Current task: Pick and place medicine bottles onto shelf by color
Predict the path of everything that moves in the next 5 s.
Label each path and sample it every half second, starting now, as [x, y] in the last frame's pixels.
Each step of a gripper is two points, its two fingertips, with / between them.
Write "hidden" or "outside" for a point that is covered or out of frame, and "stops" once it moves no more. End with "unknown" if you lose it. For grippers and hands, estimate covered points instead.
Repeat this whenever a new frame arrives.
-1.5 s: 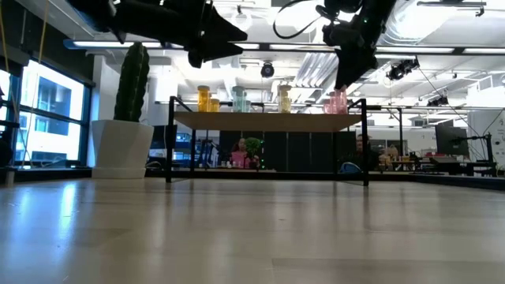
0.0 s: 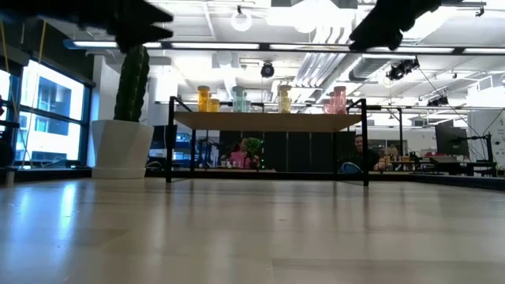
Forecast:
robot's left gripper: [175, 32]/[176, 19] [156, 57]/[154, 45] [148, 78]/[146, 68] [145, 67]/[142, 57] stops
robot's right gripper: [349, 40]/[349, 49] [364, 77]/[361, 86] [382, 90]/[377, 99] [382, 100]/[382, 106] stops

